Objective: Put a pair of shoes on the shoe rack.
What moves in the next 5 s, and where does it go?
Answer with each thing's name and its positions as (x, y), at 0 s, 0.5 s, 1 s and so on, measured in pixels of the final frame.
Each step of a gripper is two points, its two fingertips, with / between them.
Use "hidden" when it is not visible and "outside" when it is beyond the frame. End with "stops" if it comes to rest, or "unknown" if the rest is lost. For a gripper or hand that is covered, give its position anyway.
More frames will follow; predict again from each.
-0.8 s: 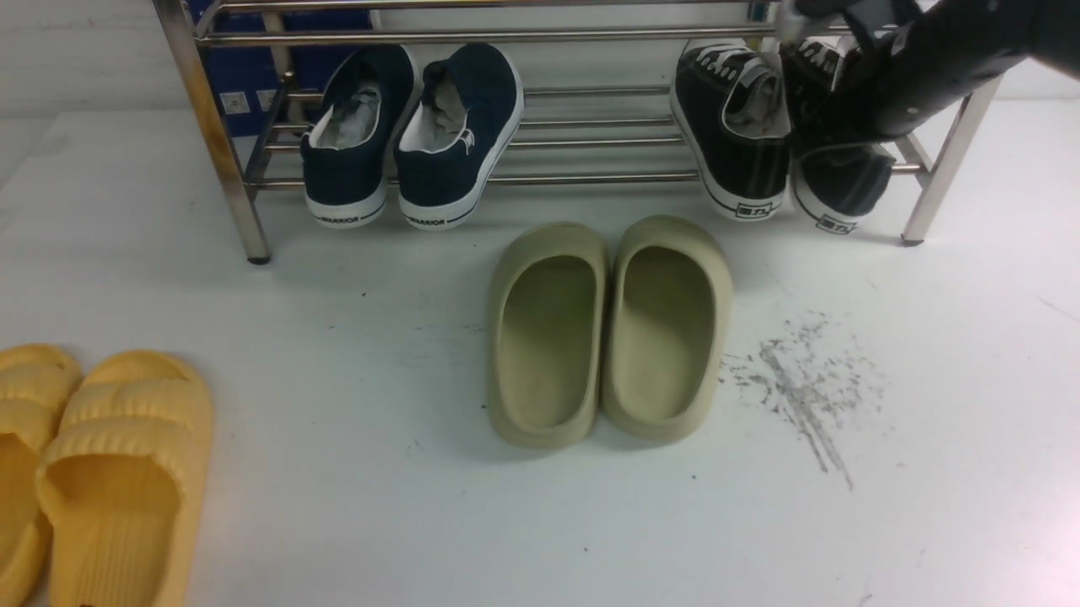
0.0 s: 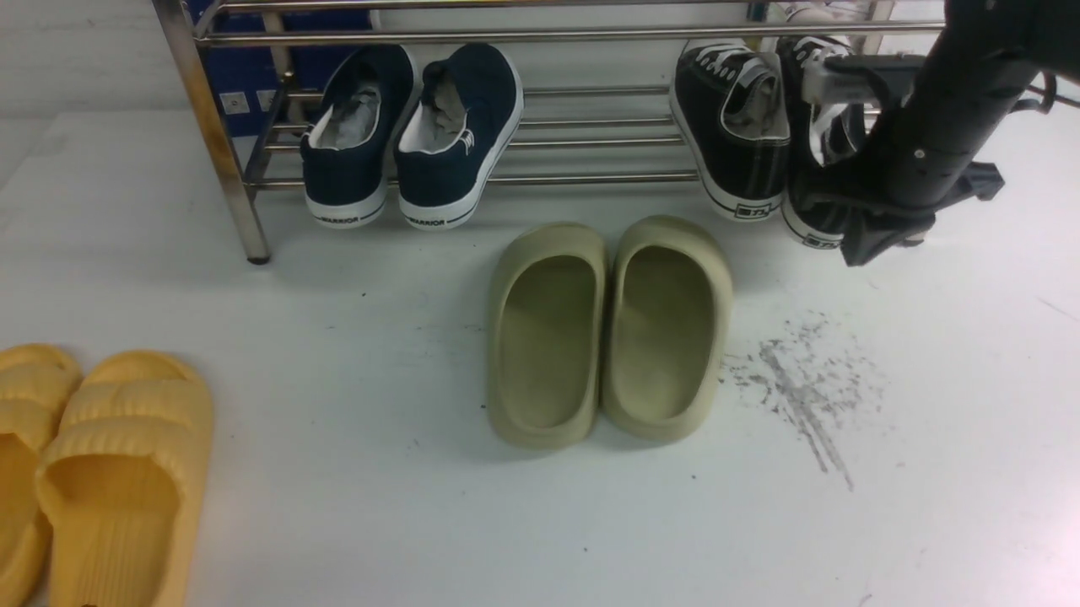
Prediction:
robot's right gripper: (846, 255)/(846, 255) (868, 163)/(869, 162) (850, 228)/(852, 228) (852, 140)/(855, 140) (896, 153)/(901, 153) (878, 209)/(883, 209) (1071, 296)/(1071, 296) outside outside outside outside

